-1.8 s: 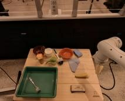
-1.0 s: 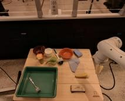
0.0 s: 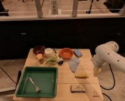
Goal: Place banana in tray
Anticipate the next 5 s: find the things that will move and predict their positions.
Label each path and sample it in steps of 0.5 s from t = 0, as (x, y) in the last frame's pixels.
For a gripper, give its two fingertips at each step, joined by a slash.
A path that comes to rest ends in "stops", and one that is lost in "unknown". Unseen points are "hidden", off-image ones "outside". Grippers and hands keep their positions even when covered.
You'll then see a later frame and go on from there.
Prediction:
robot's right gripper: (95, 76)/(92, 62) (94, 79)/(90, 65) (92, 81)/(88, 68) (91, 83)/(87, 70) (90, 85)/(86, 72) (90, 85)/(86, 72) (90, 85)/(86, 72) (90, 85)/(86, 73) stops

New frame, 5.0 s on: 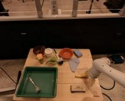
robot's right gripper: (90, 86)/(86, 74) (90, 87)/(86, 74) (90, 87)/(86, 74) (90, 87)/(86, 74) (90, 88)/(85, 75) (89, 88)/(85, 75) (89, 88)/(85, 75) (88, 86)/(86, 78) (88, 84)/(87, 81) (88, 82)/(87, 81) (87, 84)/(85, 78)

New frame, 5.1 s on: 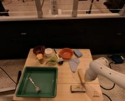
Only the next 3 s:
robot's right gripper: (87, 85)/(84, 77) (88, 88)/(83, 74) (86, 86)/(83, 72) (85, 84)/(84, 71) (83, 82)/(83, 70) (81, 81)/(82, 72) (81, 78)/(81, 76)

